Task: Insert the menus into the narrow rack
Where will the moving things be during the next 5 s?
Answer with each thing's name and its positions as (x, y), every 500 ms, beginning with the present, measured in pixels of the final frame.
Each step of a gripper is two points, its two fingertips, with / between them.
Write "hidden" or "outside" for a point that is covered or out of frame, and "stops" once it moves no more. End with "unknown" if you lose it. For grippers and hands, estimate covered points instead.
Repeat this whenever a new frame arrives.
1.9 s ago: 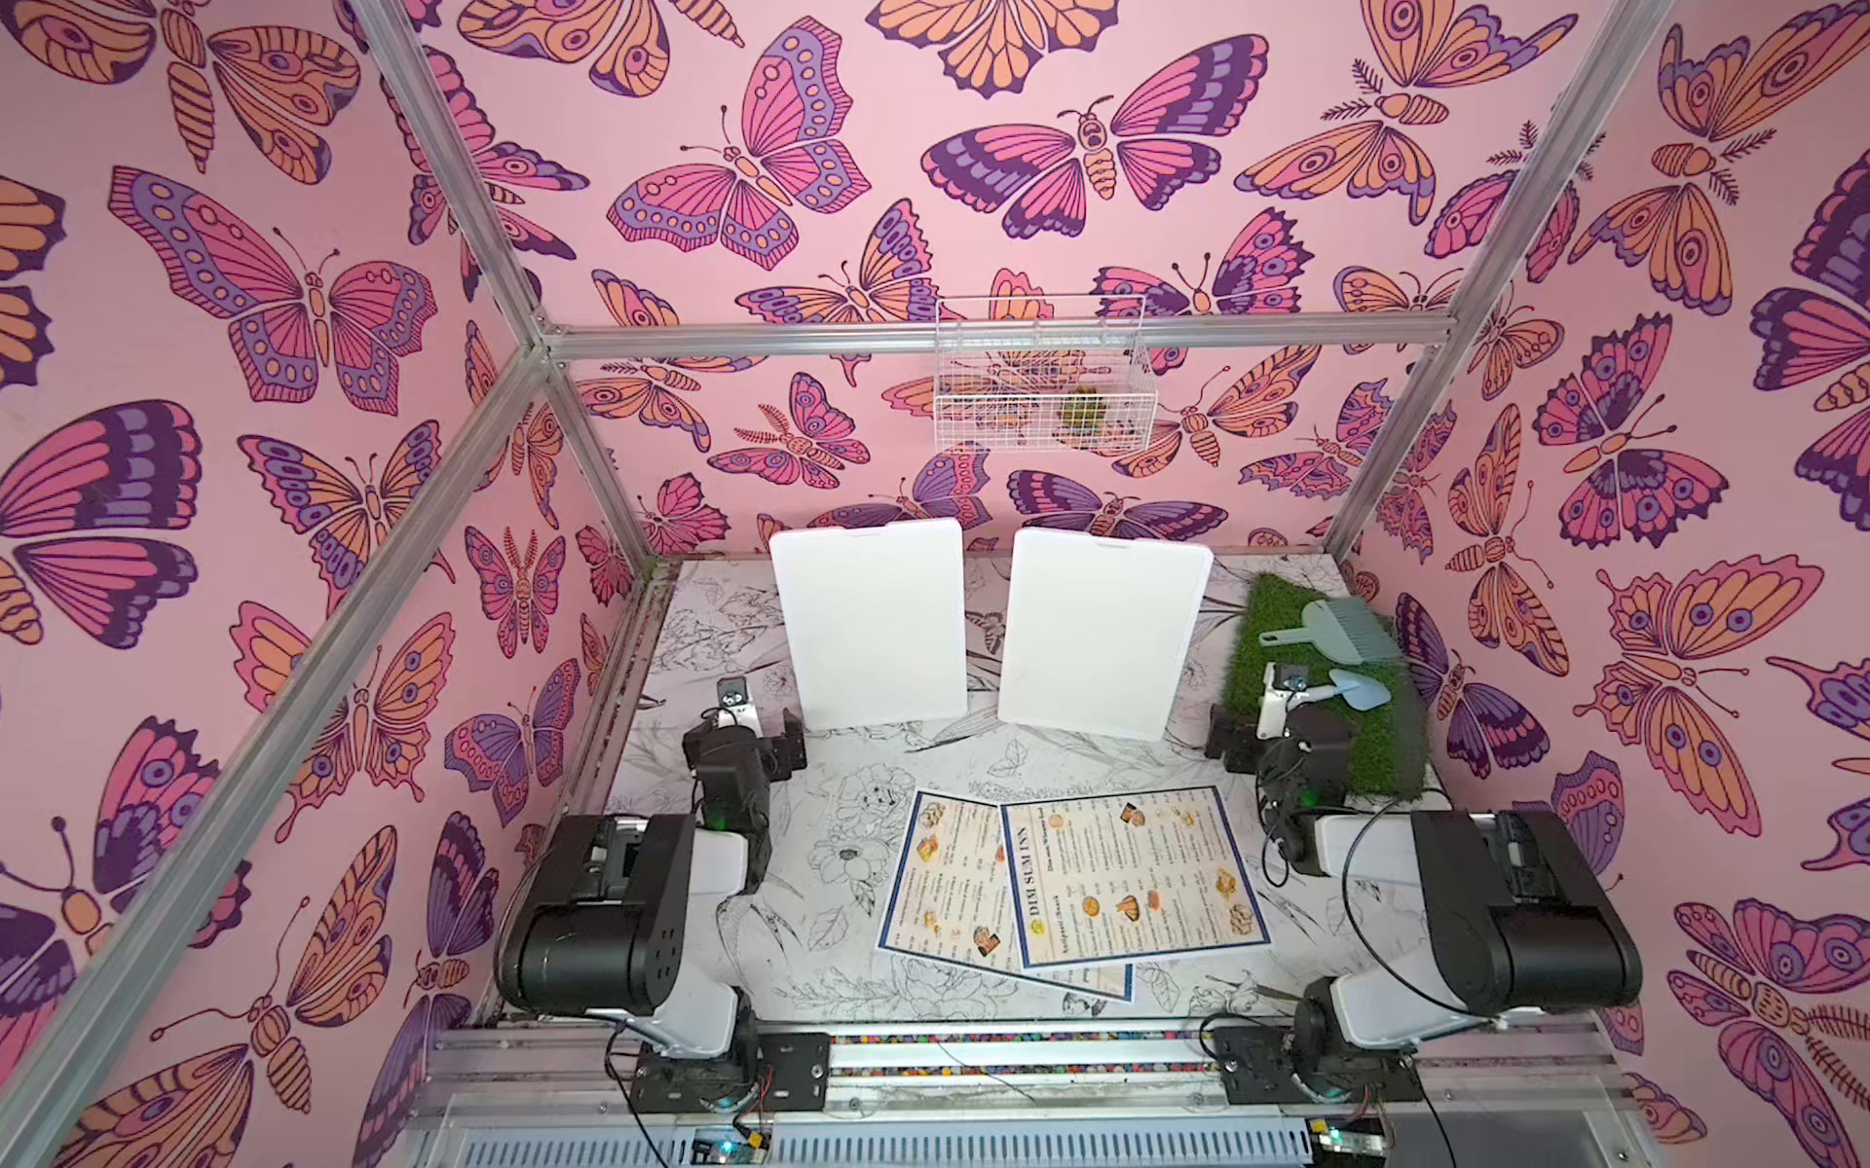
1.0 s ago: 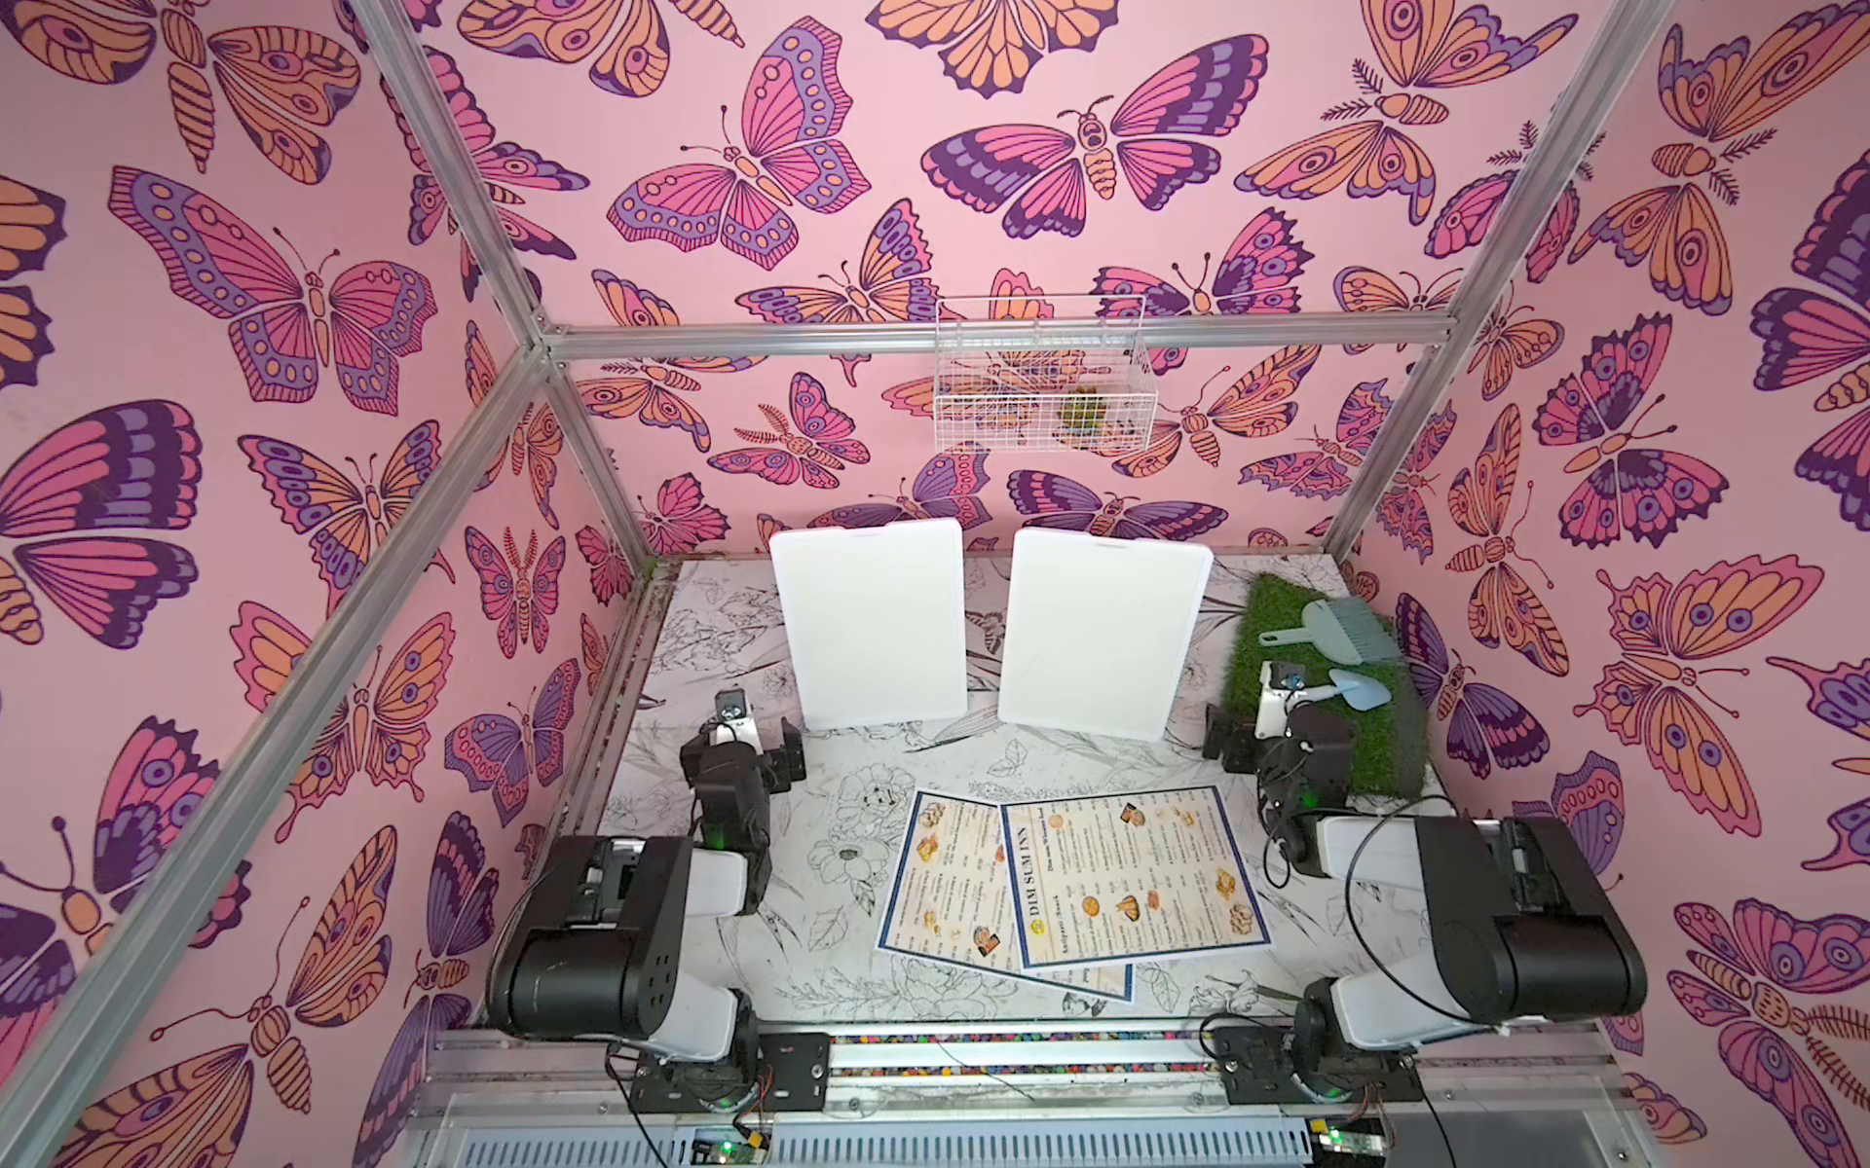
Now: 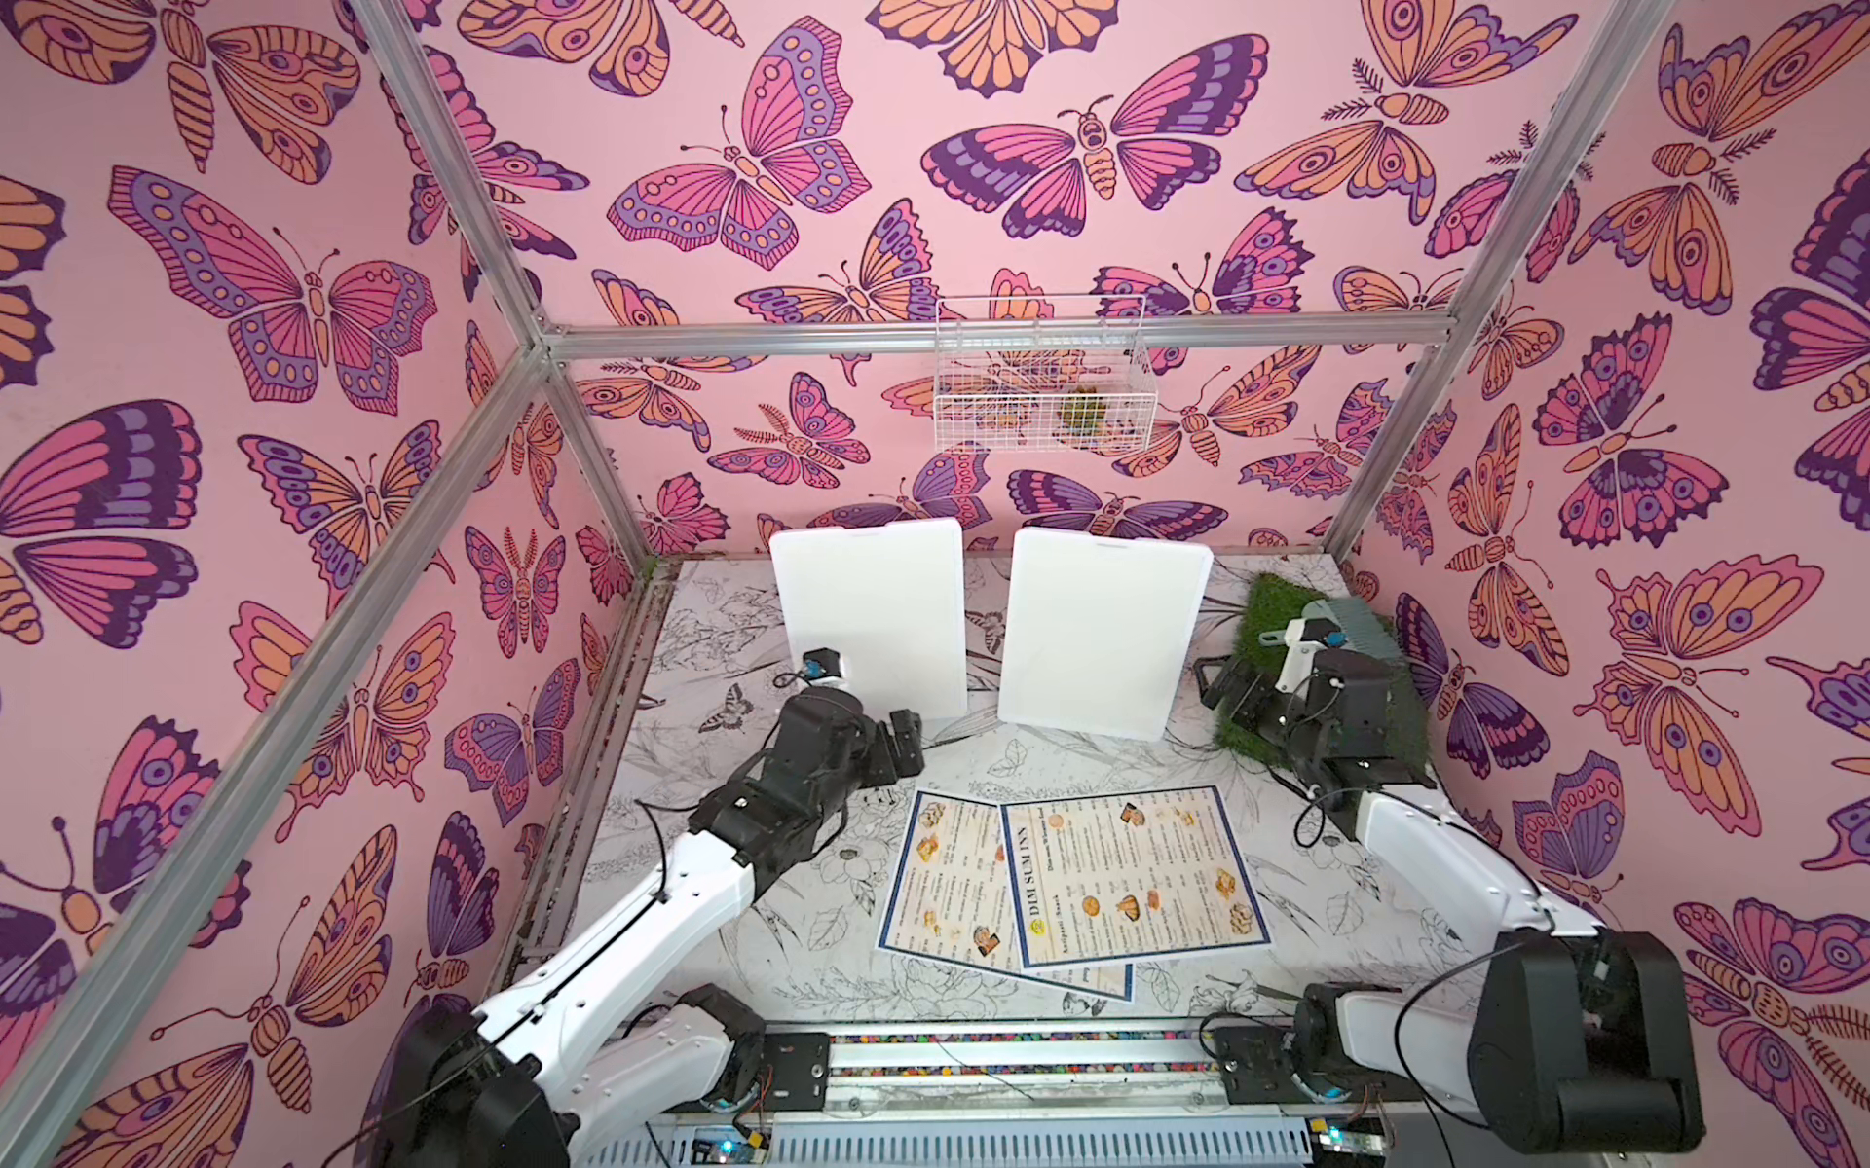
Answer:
dim sum menu sheet: (1131, 873) (1131, 873) (1131, 873) (1131, 873) (1131, 873) (1131, 873) (1122, 870) (1099, 844) (1090, 826) stops
robot's left gripper: (848, 734)/(920, 721) (952, 821)/(1014, 816) (981, 863)/(1042, 860) (993, 865)/(1051, 858) (997, 871)/(1054, 863) (1000, 872)/(1056, 861) (1003, 868)/(1062, 855) (992, 846)/(1049, 829) stops
robot's right gripper: (1198, 666)/(1248, 696) (1202, 750)/(1256, 795) (1211, 816)/(1275, 864) (1216, 835)/(1277, 887) (1208, 838)/(1269, 890) (1203, 840)/(1262, 892) (1187, 828)/(1239, 880) (1166, 818)/(1206, 870) (1139, 818)/(1174, 864) (1134, 816)/(1166, 860) (1121, 816)/(1149, 852)

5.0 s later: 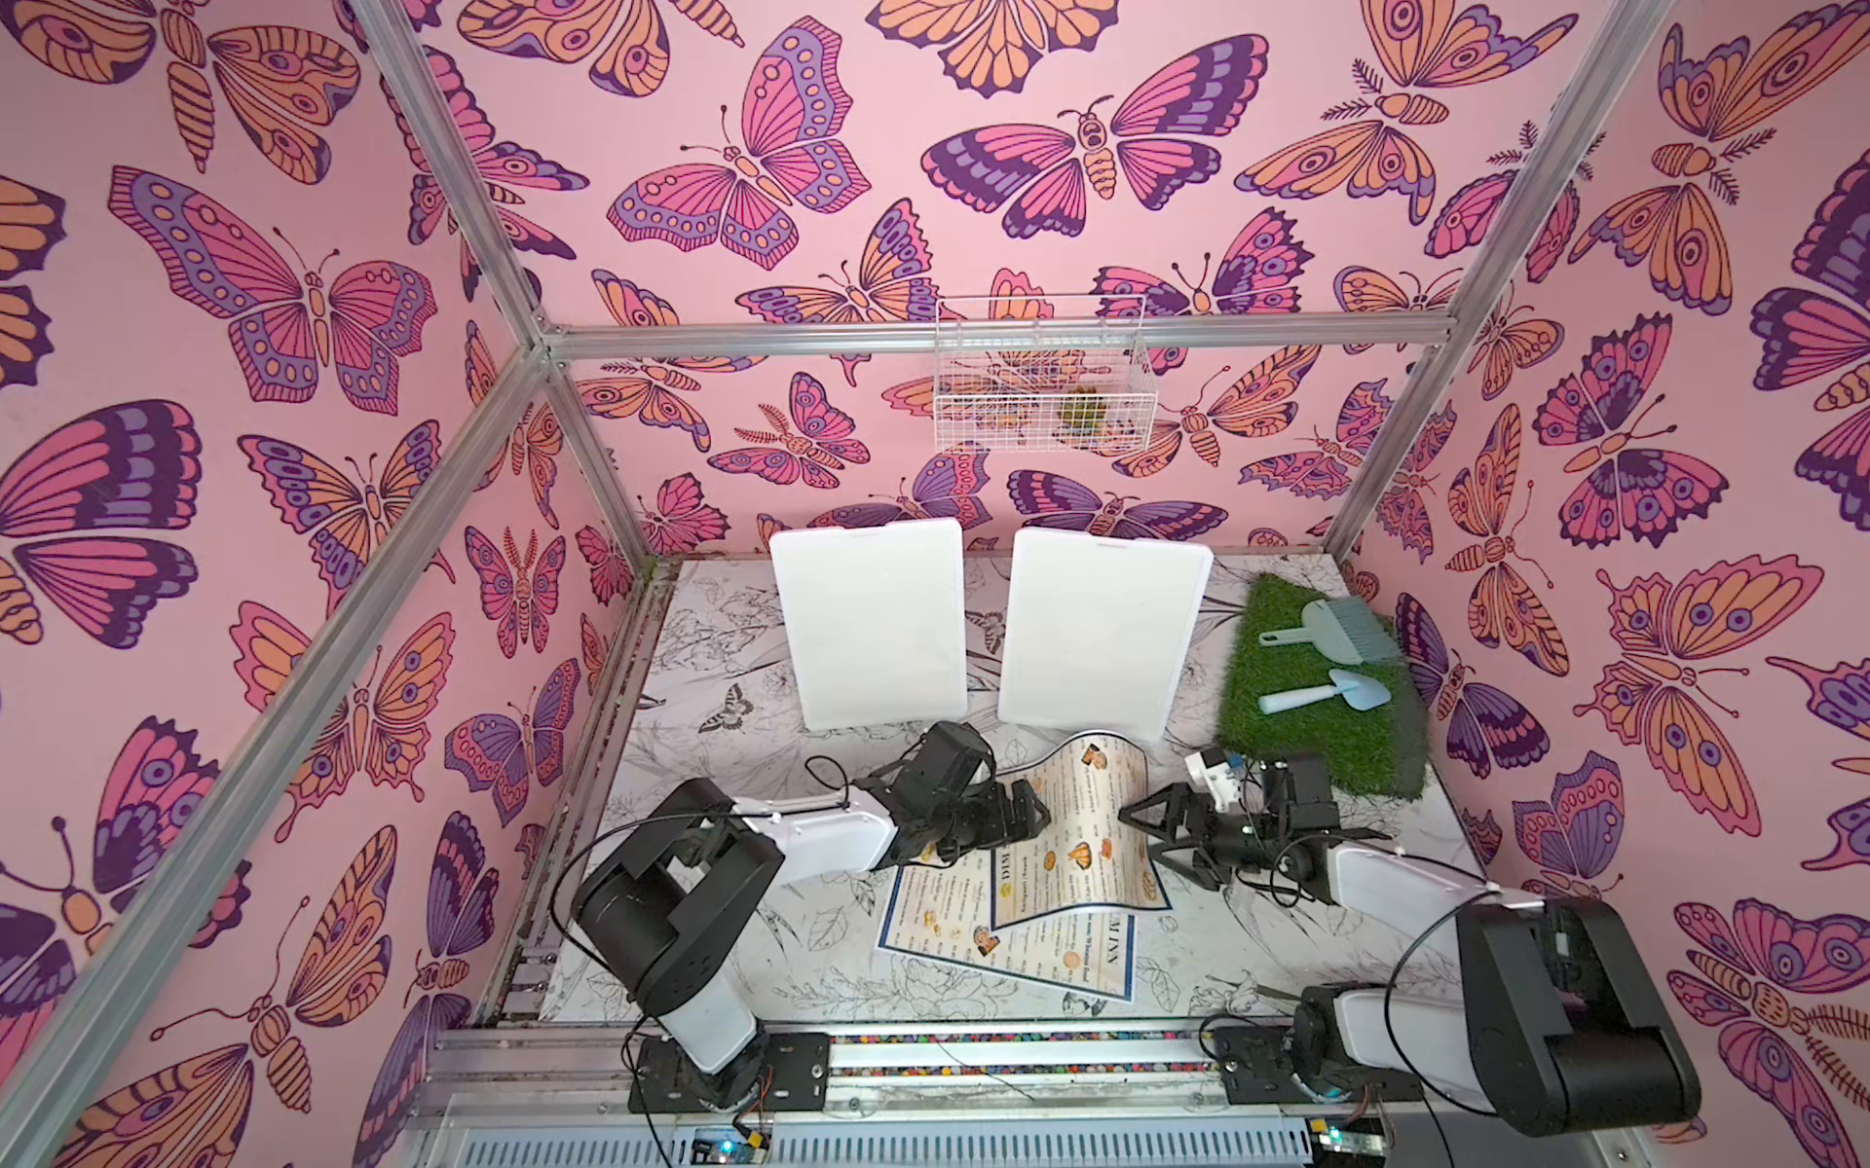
dim sum menu sheet: (1084, 821) (1075, 821) (1072, 815) (1071, 813) (1070, 811) (1069, 806) (1071, 776) (1072, 722) (1068, 708) (1063, 722) (1059, 723)
robot's left gripper: (990, 834)/(1048, 817) (990, 832)/(1048, 815) (993, 831)/(1050, 814) (994, 830)/(1050, 813) (989, 825)/(1046, 808) (952, 818)/(1007, 796) (940, 793)/(986, 765) (966, 762)/(999, 733) (1001, 717)/(1014, 691) (1003, 705)/(1014, 693) (1005, 708)/(1006, 708)
robot's right gripper: (1121, 816)/(1149, 852) (1095, 821)/(1127, 848) (1078, 810)/(1115, 832) (1076, 816)/(1112, 837) (1076, 821)/(1101, 842) (1071, 807)/(1089, 828) (1068, 776)/(1077, 800) (1081, 717)/(1080, 738) (1086, 707)/(1085, 727) (1083, 730)/(1089, 750) (1084, 739)/(1096, 759)

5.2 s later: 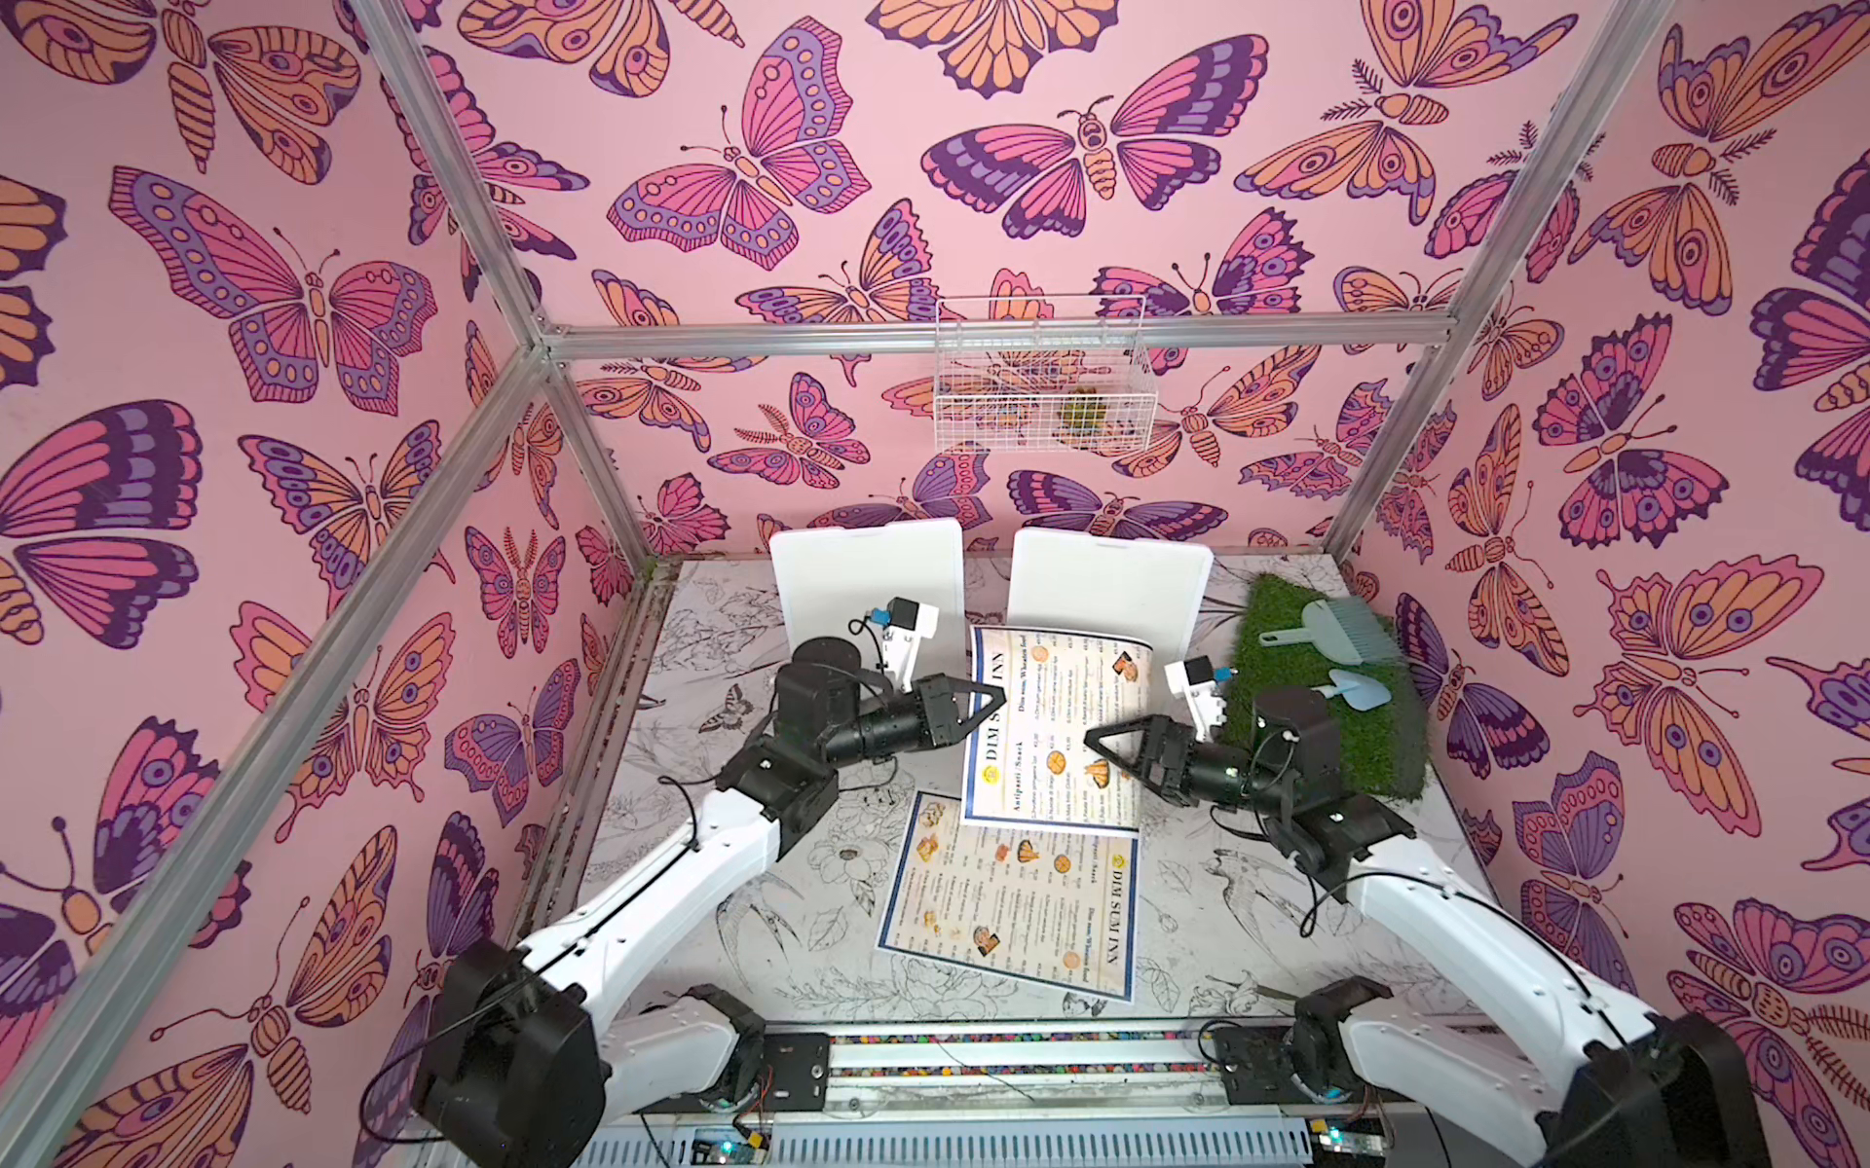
dim sum menu sheet: (1058, 724) (970, 722) (929, 718) (934, 720) (938, 721) (953, 724) (966, 730) (980, 736) (993, 742) (1045, 701) (1071, 651)
robot's left gripper: (1002, 693)/(1003, 693) (953, 666)/(955, 667) (931, 686)/(932, 688) (913, 701)/(914, 703) (926, 713)/(927, 715) (933, 715)/(934, 718) (939, 718)/(940, 720) (940, 717)/(942, 719) (914, 671)/(951, 750) (939, 684)/(969, 760) (957, 643)/(989, 697)
robot's right gripper: (1089, 737)/(1114, 756) (1158, 681)/(1217, 679) (1146, 649)/(1200, 611) (1073, 714)/(1078, 634) (1022, 738)/(1010, 670) (1022, 738)/(1008, 684) (1012, 736)/(1000, 697) (1011, 721)/(1010, 718) (1074, 709)/(1074, 705) (1129, 665)/(1129, 661) (1174, 612)/(1174, 609)

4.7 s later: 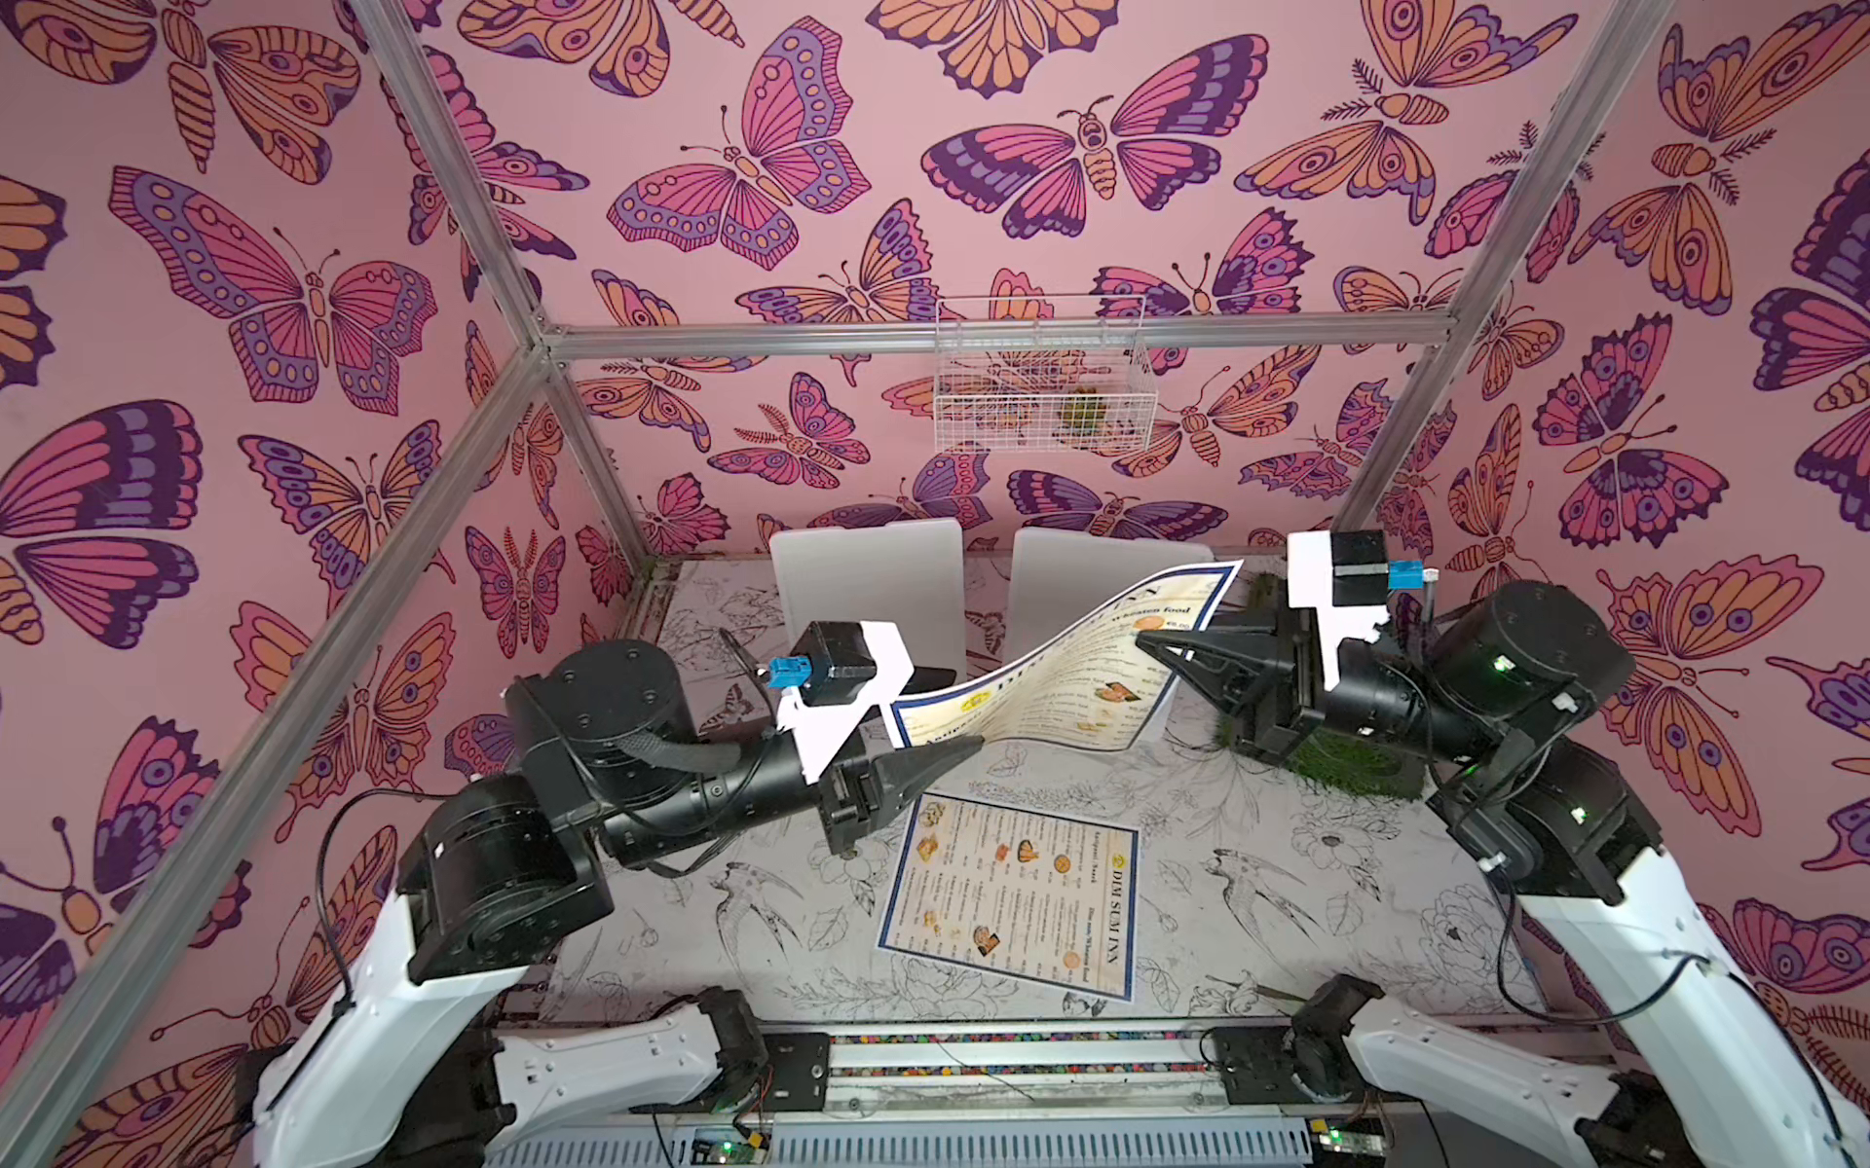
dim sum menu sheet: (1063, 672) (1075, 637) (1097, 646) (1118, 655) (1127, 663) (1123, 658) (1113, 589) (1100, 480) (1112, 411) (1132, 376) (1144, 373)
robot's left gripper: (958, 681)/(985, 742) (936, 619)/(976, 680) (962, 655)/(987, 713) (976, 677)/(990, 715) (993, 687)/(1003, 720) (998, 706)/(999, 710) (997, 620)/(999, 622) (1015, 494)/(1016, 495) (1037, 431)/(1038, 432) (1067, 404)/(1068, 405) (1091, 387)/(1092, 387)
robot's right gripper: (1141, 632)/(1142, 629) (1184, 616)/(1185, 613) (1240, 623)/(1240, 620) (1269, 635)/(1269, 631) (1239, 637)/(1239, 633) (1236, 651)/(1237, 630) (1152, 659)/(1158, 602) (1166, 534)/(1174, 498) (1182, 472)/(1186, 453) (1190, 455)/(1197, 441) (1187, 435)/(1194, 431)

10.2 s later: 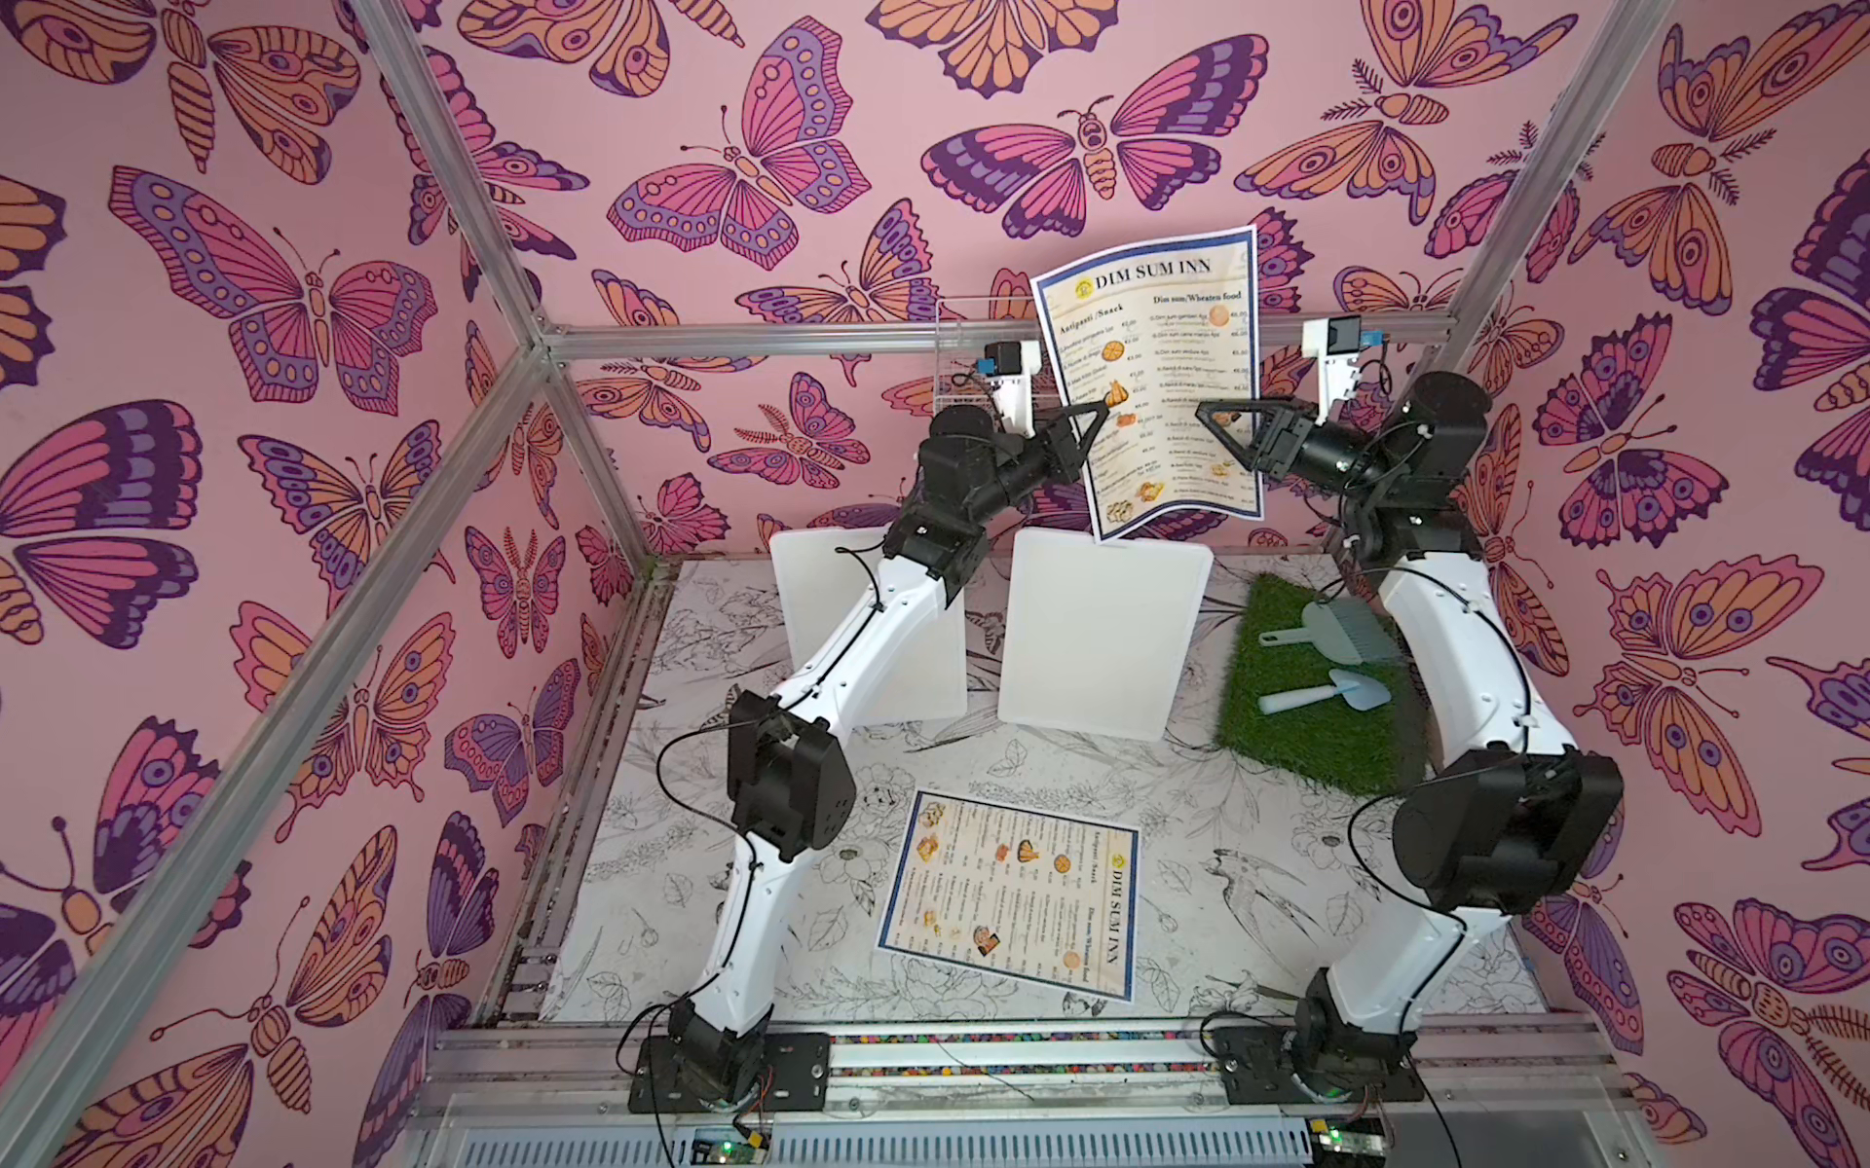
robot's left gripper: (1108, 405)/(1109, 405) (1111, 387)/(1112, 387) (1118, 395)/(1119, 395) (1116, 398)/(1117, 398) (1115, 400)/(1121, 400) (1108, 403)/(1122, 402) (1102, 408)/(1116, 407) (1106, 418)/(1119, 417) (1106, 430)/(1119, 429) (1109, 431)/(1121, 431) (1107, 445)/(1118, 444)
robot's right gripper: (1201, 408)/(1210, 402) (1199, 412)/(1209, 407) (1207, 413)/(1219, 407) (1227, 414)/(1236, 410) (1231, 413)/(1232, 412) (1236, 405)/(1237, 405) (1243, 396)/(1244, 396) (1242, 399)/(1243, 398) stops

